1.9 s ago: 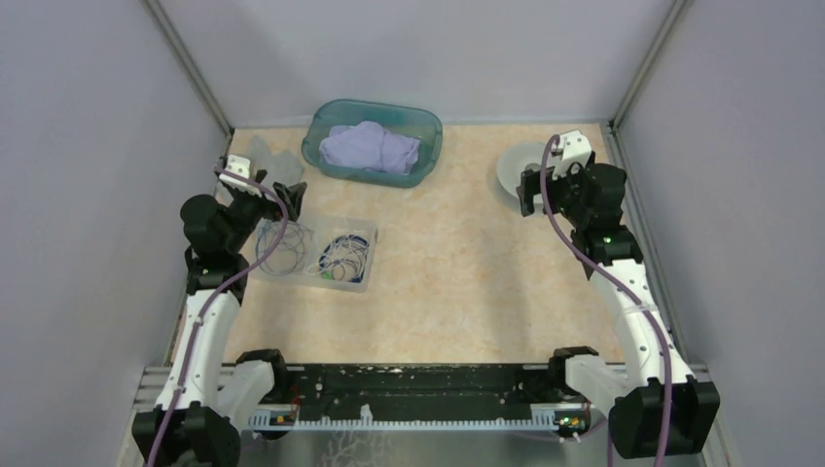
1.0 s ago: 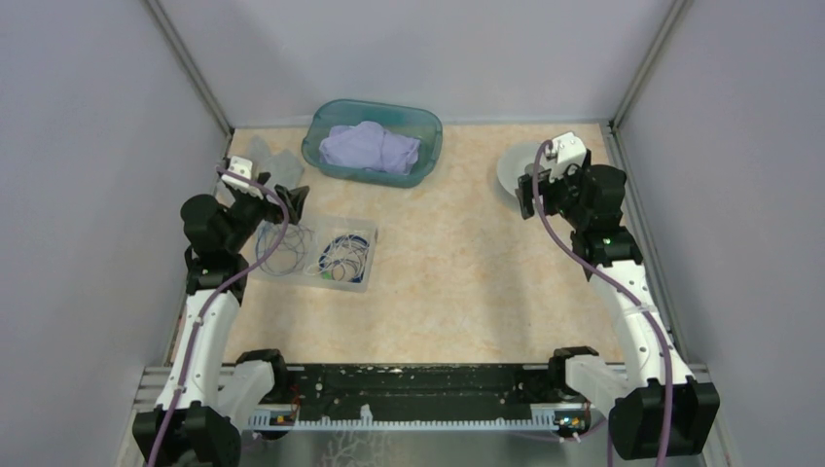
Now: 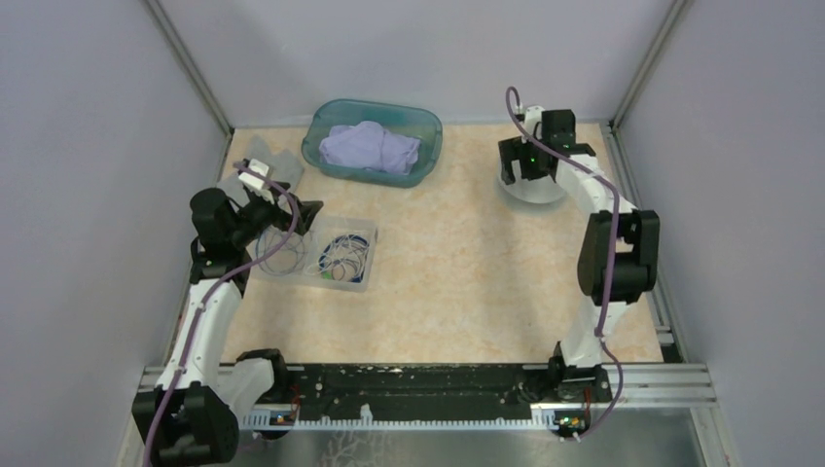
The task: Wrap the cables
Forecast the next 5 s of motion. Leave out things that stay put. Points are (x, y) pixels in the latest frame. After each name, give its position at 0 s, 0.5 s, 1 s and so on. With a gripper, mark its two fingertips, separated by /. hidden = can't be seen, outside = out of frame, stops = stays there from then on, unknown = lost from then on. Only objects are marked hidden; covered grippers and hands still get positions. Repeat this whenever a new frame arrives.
grey round spool: (534, 174) (534, 175) (529, 182) (502, 220) (474, 247) (458, 255) stops
thin white cable: (340, 257) (340, 257) (340, 257) (340, 257) (340, 257) (340, 257) (340, 257) (340, 257) (340, 257) (339, 237) (351, 210)
robot's left gripper: (290, 185)/(321, 201) (291, 185)/(321, 202) (291, 185)/(321, 202) (291, 184)/(321, 201) (291, 187)/(321, 204) (295, 203)/(323, 223) (333, 222)/(355, 244) (339, 228)/(357, 238) (352, 243)/(356, 245) (350, 214)/(350, 214) (349, 145)/(349, 145)
robot's right gripper: (503, 178)/(535, 169) (497, 185)/(528, 177) (499, 190)/(527, 178) (483, 223)/(503, 207) (448, 275)/(462, 252) (439, 282)/(452, 252) (460, 257)/(480, 229) (462, 257)/(483, 230) (463, 257)/(484, 229) (454, 231)/(476, 203) (410, 167)/(432, 137)

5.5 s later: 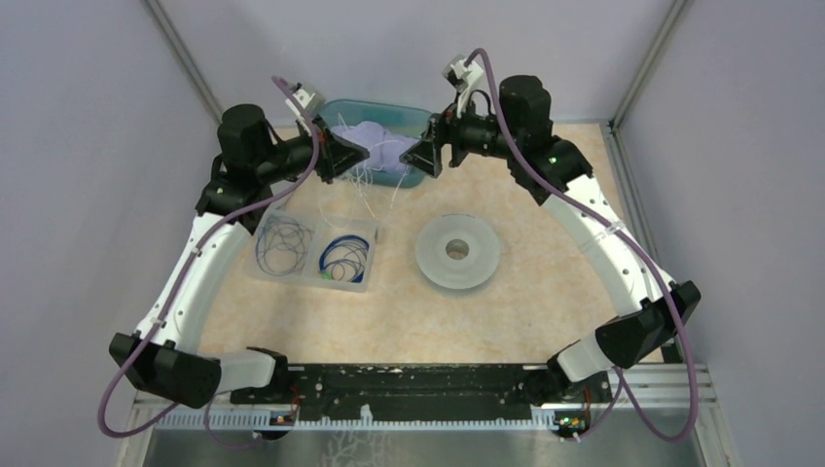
thin white cable: (365, 182) (381, 184) (401, 195) (458, 175) (425, 205) (430, 204) (436, 203) (440, 198) (436, 188) (406, 187) (406, 197)
robot's left gripper: (369, 152)/(369, 152) (378, 159)/(378, 159) (378, 169)/(386, 180) (379, 151)/(387, 187) (424, 146)/(426, 168) (440, 160)/(440, 160) (437, 164)/(437, 164) (421, 158)/(421, 158) (399, 155)/(399, 155) (386, 142)/(386, 142) (410, 149)/(410, 149)
robot's right gripper: (401, 156)/(422, 135) (402, 163)/(411, 156) (429, 138)/(430, 138) (461, 87)/(462, 86) (434, 127)/(434, 126) (436, 136)/(436, 136) (455, 157)/(460, 153) (491, 138)/(495, 136) (578, 110)/(583, 108) (517, 133)/(535, 121) (434, 163)/(445, 136)

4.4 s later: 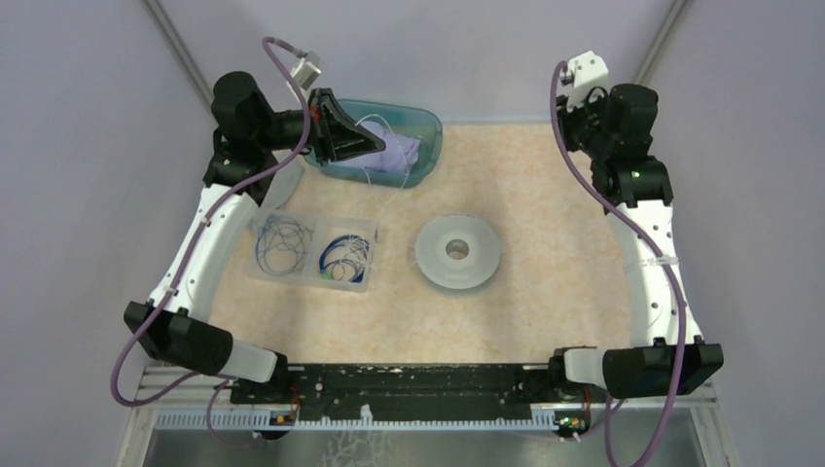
thin white cable: (406, 184) (406, 194) (409, 196) (427, 184) (453, 168) (473, 156) (474, 159) (481, 159) (491, 153) (481, 152) (471, 175)
robot's left gripper: (385, 144)/(385, 144) (404, 146)/(404, 146) (417, 153)/(417, 153) (411, 154)/(415, 175) (422, 193)/(428, 220) (436, 212)/(439, 242) (459, 220)/(461, 241) (464, 225)/(464, 225) (434, 206)/(434, 206) (371, 182)/(371, 182) (377, 171)/(377, 171)
robot's right gripper: (554, 119)/(566, 114) (443, 159)/(456, 132) (426, 157)/(426, 156) (476, 82)/(477, 81) (496, 49)/(497, 48) (500, 51)/(500, 50) (499, 60)/(500, 59) (512, 61)/(513, 61) (564, 46)/(565, 45) (597, 69)/(598, 69) (574, 124)/(575, 124)

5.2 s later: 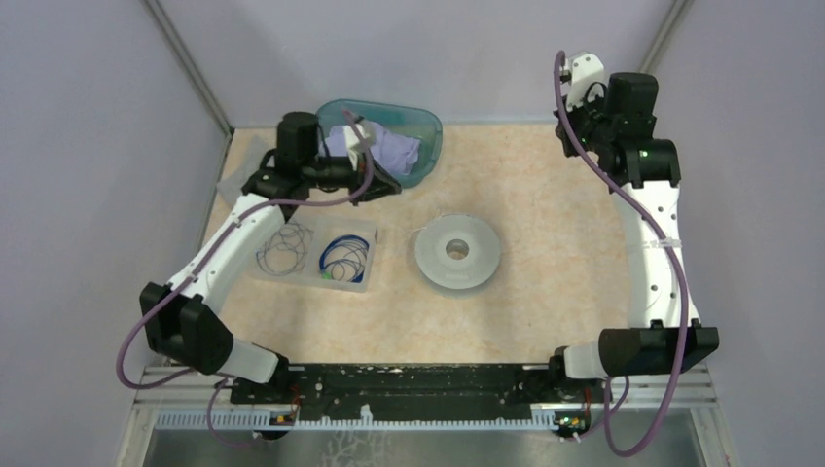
thin white cable: (472, 190) (487, 179) (495, 178) (498, 177) (499, 177) (499, 176) (505, 177) (486, 200) (435, 173) (407, 142) (404, 153)
robot's left gripper: (401, 186)/(401, 189) (405, 212)/(412, 233) (421, 224)/(425, 244) (439, 216)/(440, 234) (445, 220)/(445, 228) (444, 227)/(444, 229) (442, 220)/(442, 220) (417, 225)/(417, 225) (371, 153)/(371, 153) (322, 94)/(322, 94) (359, 108)/(359, 108)
robot's right gripper: (558, 130)/(559, 130) (570, 92)/(571, 92) (570, 87)/(571, 86) (563, 95)/(564, 95) (561, 101)/(562, 100) (561, 102)/(562, 101) (577, 101)/(578, 101) (618, 92)/(619, 91) (642, 106)/(643, 105) (676, 138)/(678, 138) (601, 167)/(610, 165)

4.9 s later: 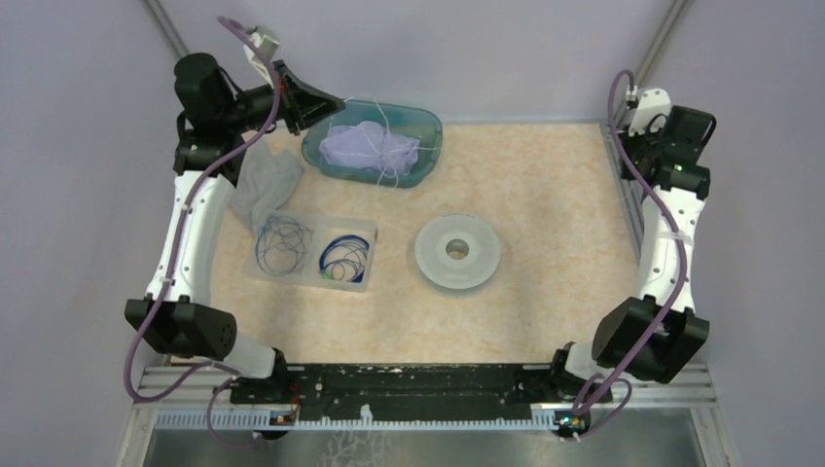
thin white cable: (401, 150) (424, 177) (419, 181) (413, 179) (412, 179) (416, 162) (403, 132) (405, 133) (407, 161) (408, 176) (409, 180)
robot's left gripper: (344, 103)/(344, 103) (409, 122)/(409, 122) (414, 116)/(414, 116) (416, 113)/(416, 113) (417, 116)/(417, 116) (378, 99)/(378, 99) (339, 93)/(339, 93) (346, 101)/(346, 101) (395, 111)/(395, 111) (398, 98)/(398, 98) (395, 94)/(395, 94)
robot's right gripper: (620, 160)/(624, 159) (492, 175)/(508, 160) (438, 194)/(443, 181) (422, 230)/(425, 214) (420, 230)/(421, 224) (453, 211)/(454, 211) (511, 157)/(511, 157) (528, 149)/(530, 148) (466, 187)/(475, 173) (441, 196)/(449, 187) (430, 201)/(438, 193)

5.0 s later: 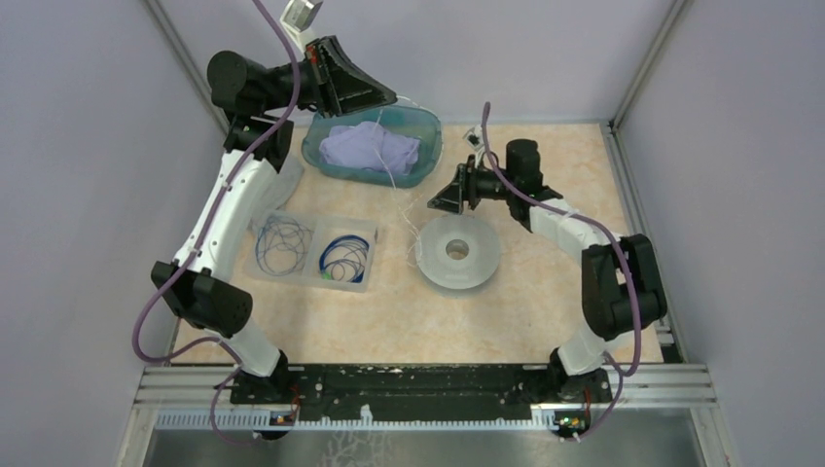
thin white cable: (409, 181) (409, 181) (407, 179) (414, 167) (423, 125) (430, 120) (438, 112) (446, 107) (451, 113) (436, 123) (403, 147)
robot's left gripper: (395, 95)/(395, 95) (393, 98)/(393, 98) (392, 102)/(392, 102) (379, 100)/(379, 100) (345, 81)/(345, 81) (309, 62)/(309, 62) (272, 57)/(272, 57) (251, 47)/(251, 47) (243, 39)/(243, 39) (197, 36)/(197, 36) (310, 50)/(310, 50)
robot's right gripper: (428, 203)/(436, 195) (411, 217)/(419, 205) (405, 203)/(407, 199) (438, 179)/(438, 179) (560, 137)/(560, 137) (606, 136)/(607, 136) (626, 137)/(627, 137) (657, 145)/(658, 145) (663, 165)/(663, 165) (671, 179)/(672, 179) (563, 192)/(581, 184)

